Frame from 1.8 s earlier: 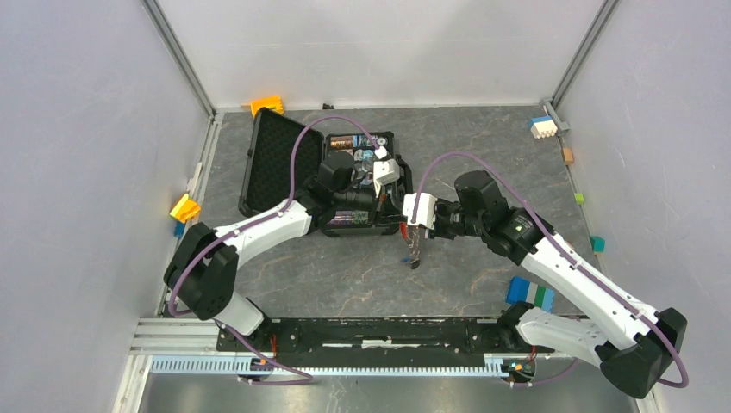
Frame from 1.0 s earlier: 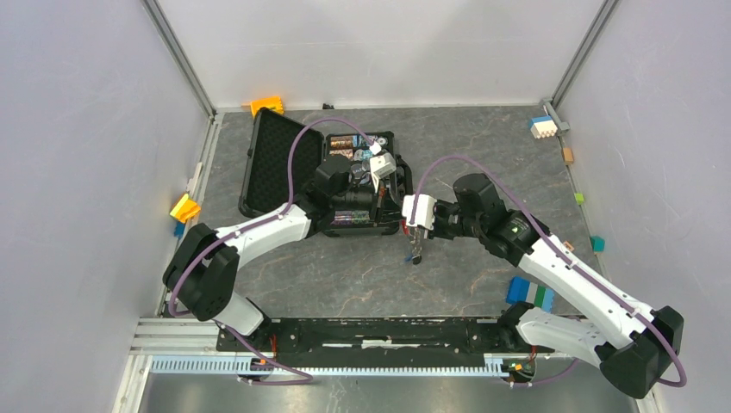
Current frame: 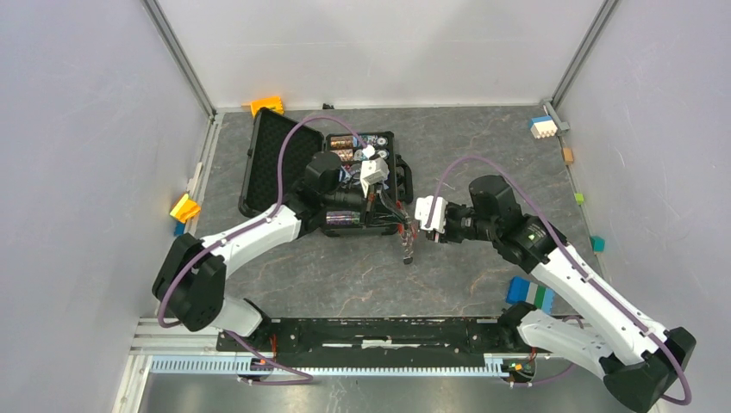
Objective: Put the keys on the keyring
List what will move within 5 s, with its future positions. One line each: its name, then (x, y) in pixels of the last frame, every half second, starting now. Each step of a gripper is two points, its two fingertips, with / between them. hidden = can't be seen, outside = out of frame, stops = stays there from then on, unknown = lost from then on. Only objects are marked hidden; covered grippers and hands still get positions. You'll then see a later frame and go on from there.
robot's right gripper: (423, 228)/(424, 215) (413, 231)/(413, 220) (407, 235)/(407, 228) (406, 235)/(406, 230) (406, 233)/(406, 231) (408, 229)/(408, 229) stops

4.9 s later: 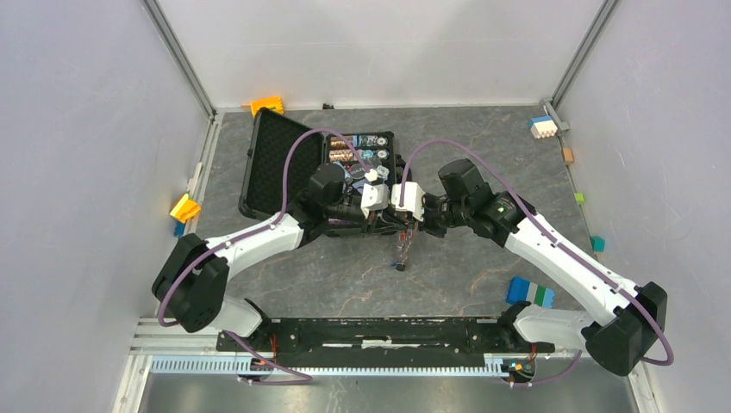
robot's right gripper: (409, 225)/(409, 225) (409, 225)/(409, 225) (415, 223)/(416, 213) (410, 233)/(410, 224) (411, 230)/(411, 226) (410, 228)/(410, 228) (410, 230)/(410, 230) (406, 233)/(406, 233) (408, 230)/(408, 229) (412, 251)/(410, 233) (403, 242)/(403, 223)

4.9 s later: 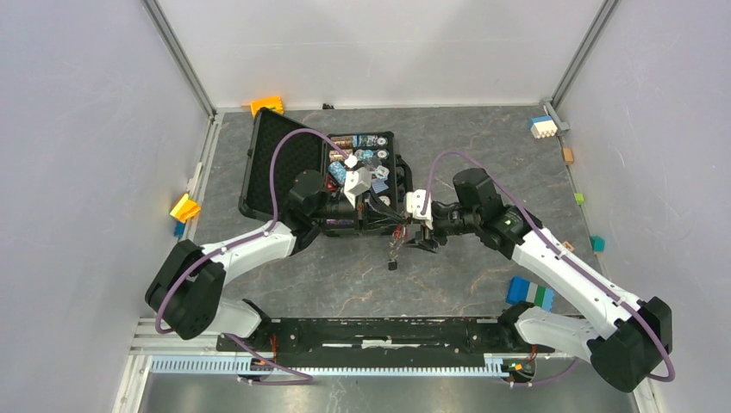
robot's right gripper: (404, 243)/(404, 223) (403, 234)/(403, 226) (408, 234)/(408, 226) (408, 236)/(408, 229) (405, 238)/(404, 231) (409, 242)/(408, 227) (410, 234)/(409, 218) (404, 235)/(404, 224) (402, 229)/(402, 226) stops

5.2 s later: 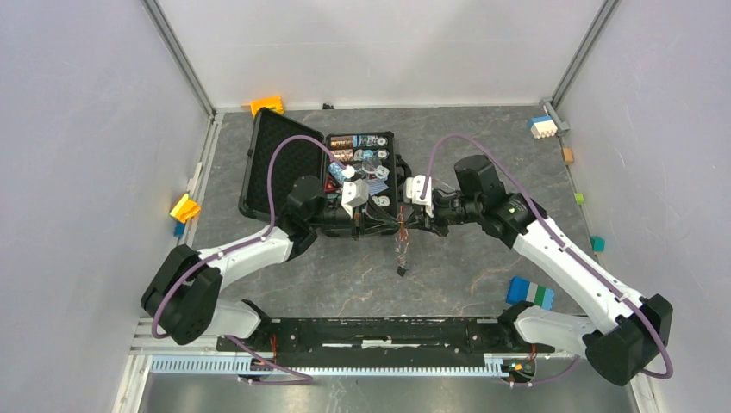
robot's right gripper: (405, 224)/(405, 224) (405, 225)/(405, 225) (404, 224)/(404, 224) (404, 225)/(404, 225) (404, 225)/(404, 225) (404, 225)/(404, 225) (411, 223)/(412, 211) (407, 229)/(407, 224) (406, 229)/(406, 229) (404, 230)/(404, 230) (408, 236)/(407, 224)

